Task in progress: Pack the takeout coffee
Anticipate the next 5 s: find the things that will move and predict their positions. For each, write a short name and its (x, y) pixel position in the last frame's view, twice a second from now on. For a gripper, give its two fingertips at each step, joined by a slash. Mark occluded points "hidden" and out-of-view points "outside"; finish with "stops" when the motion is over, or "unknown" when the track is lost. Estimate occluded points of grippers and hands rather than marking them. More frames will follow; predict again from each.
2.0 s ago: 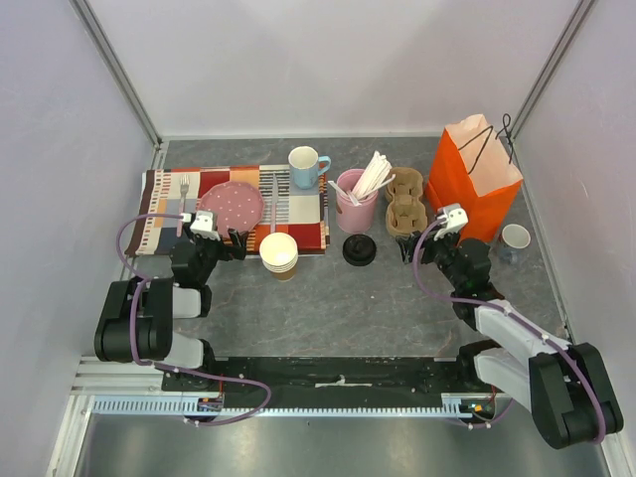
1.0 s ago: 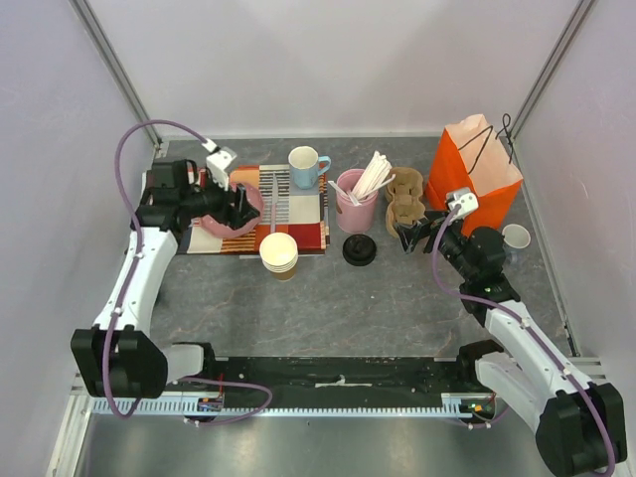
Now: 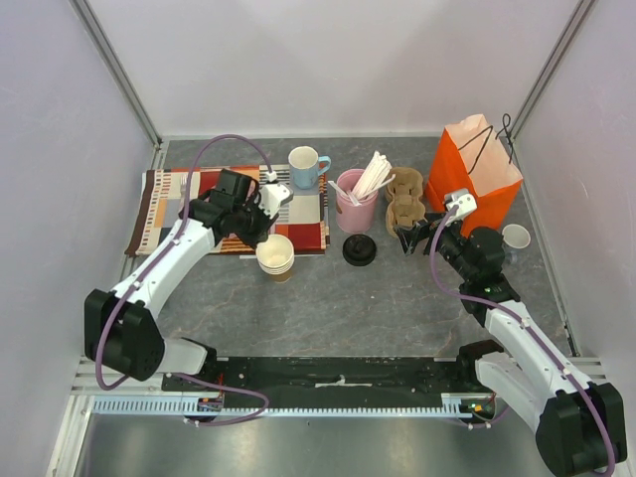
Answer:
brown paper cup: (275, 255) (274, 248) (273, 233) (299, 245) (324, 284) (332, 298) stops
robot's left gripper: (266, 238)/(266, 238) (267, 236)/(267, 236) (264, 217)/(264, 217) (271, 201)/(271, 201) (327, 278)/(327, 278) (331, 279)/(331, 279) (323, 251)/(329, 272) (251, 207)/(267, 222) (242, 209)/(259, 222) stops
robot's right gripper: (395, 227)/(424, 214) (395, 228)/(424, 215) (393, 231)/(421, 219) (393, 218)/(421, 207) (396, 210)/(425, 206) (394, 215)/(423, 210) (387, 220)/(413, 212) (356, 244)/(366, 235) (350, 251)/(356, 242) (349, 252)/(354, 244) (346, 247)/(355, 231)

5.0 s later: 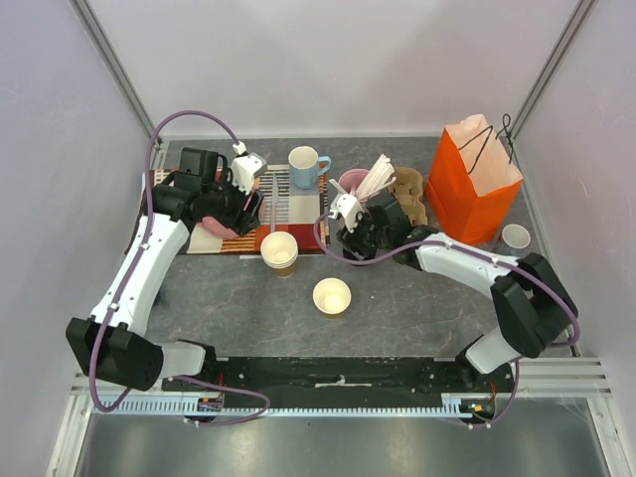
black cup lid: (359, 249) (359, 249) (359, 249) (360, 249) (362, 248) (363, 245) (357, 253) (336, 289) (332, 295) stops
robot's right gripper: (346, 247)/(355, 232) (357, 261)/(364, 247) (354, 257)/(360, 243) (355, 260)/(360, 247) (358, 255)/(358, 254) (358, 250)/(358, 249) (354, 258)/(354, 258) (334, 300)/(334, 300) stops

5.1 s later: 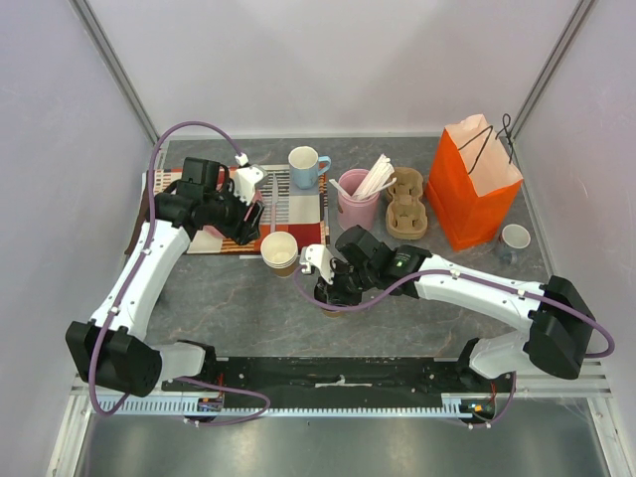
brown paper cup: (332, 298) (333, 297) (334, 296) (334, 296) (332, 297) (331, 297) (329, 299) (329, 299) (327, 299) (313, 301) (280, 304)
black cup lid: (333, 293) (333, 293) (334, 293) (334, 293) (332, 294) (331, 294) (329, 296) (329, 296) (327, 297) (313, 299) (280, 301)
robot's left gripper: (244, 223)/(259, 235) (244, 224)/(259, 236) (281, 239)/(282, 241) (318, 282)/(318, 282) (328, 289)/(328, 289) (324, 277)/(324, 277) (322, 291)/(322, 291) (319, 256)/(323, 269) (289, 272)/(298, 291) (275, 267)/(286, 287) (263, 260)/(275, 278)
robot's right gripper: (329, 302)/(329, 301) (328, 309)/(331, 295) (326, 274)/(326, 274) (334, 283)/(334, 283) (339, 291)/(339, 291) (335, 283)/(335, 283) (336, 291)/(336, 291) (330, 273)/(346, 262) (338, 300)/(361, 293) (319, 301)/(333, 298) (286, 301)/(297, 297)

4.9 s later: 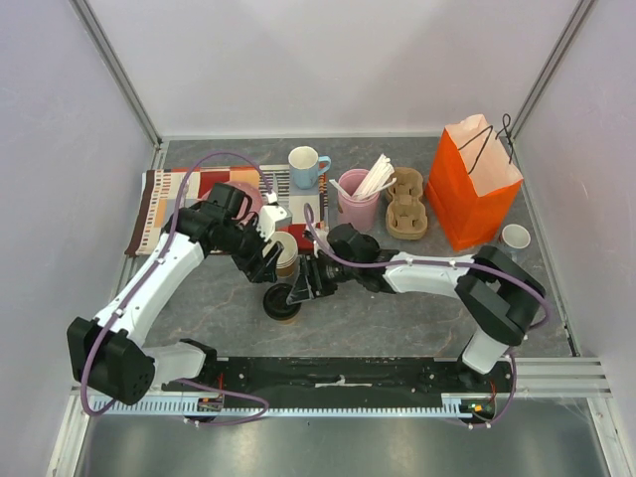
brown paper cup: (282, 304) (269, 302) stops
black cup lid: (282, 301) (269, 299) stops
orange paper bag: (473, 183) (473, 183) (473, 183) (473, 183) (473, 183) (485, 171) (495, 127) (399, 179) (394, 248) (358, 268) (348, 267)
robot's left gripper: (263, 260)/(276, 279) (256, 252)/(270, 271) (253, 239)/(268, 258) (252, 238)/(267, 257) (252, 240)/(267, 259) (252, 241)/(267, 260) (253, 239)/(268, 258) (251, 226)/(267, 245) (252, 218)/(270, 236) stops
robot's right gripper: (289, 301)/(300, 298) (276, 300)/(297, 292) (302, 272)/(326, 253) (457, 174)/(500, 172) (469, 178)/(491, 174) (479, 175)/(479, 175) (497, 142)/(497, 142) (441, 204)/(441, 204) (421, 257)/(421, 257) (388, 278)/(388, 278) (377, 270)/(377, 270)

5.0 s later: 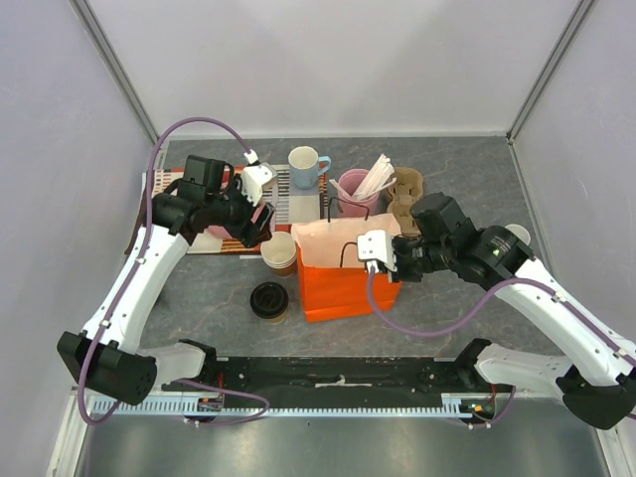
cardboard cup carrier: (405, 202) (405, 202) (405, 202) (405, 202) (405, 202) (405, 201) (404, 200) (404, 200) (405, 201) (410, 194) (407, 186)
robot's right gripper: (376, 270)/(376, 270) (374, 294)/(371, 252) (356, 246)/(367, 197) (428, 133)/(462, 133) (425, 184)/(438, 186) (420, 207)/(428, 208) (420, 210)/(424, 210) (421, 208)/(426, 208) (424, 207)/(424, 207) (425, 199)/(425, 199) (435, 177)/(435, 177)

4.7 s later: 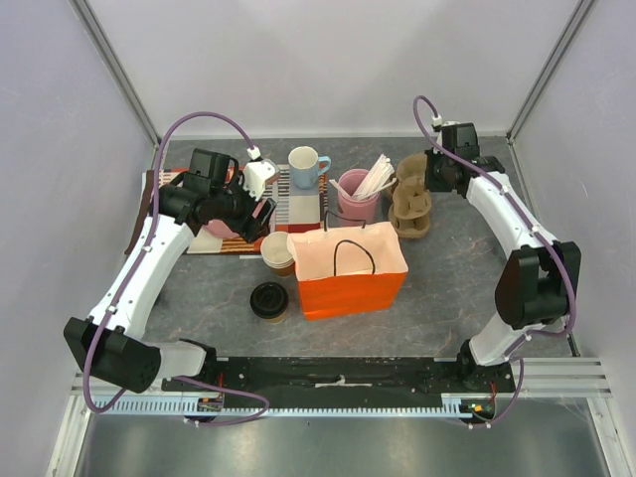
cardboard cup carrier: (413, 187) (401, 185) (389, 183) (378, 188) (371, 204) (364, 214) (359, 235) (358, 248) (352, 264) (345, 272) (339, 273)
robot's left gripper: (251, 214)/(269, 231) (252, 213)/(269, 231) (255, 204)/(272, 224) (276, 212)/(288, 236) (299, 212)/(310, 236) (307, 226)/(309, 231) (311, 227)/(311, 227) (314, 229)/(314, 229) stops
robot's right gripper: (429, 186)/(429, 186) (449, 161)/(449, 161) (457, 118)/(457, 118) (413, 194)/(413, 194) (405, 203)/(405, 203) (399, 218)/(399, 218) (390, 231)/(390, 231) (375, 250)/(375, 250) (362, 257)/(362, 257) (365, 257)/(365, 257) (354, 270)/(354, 270)

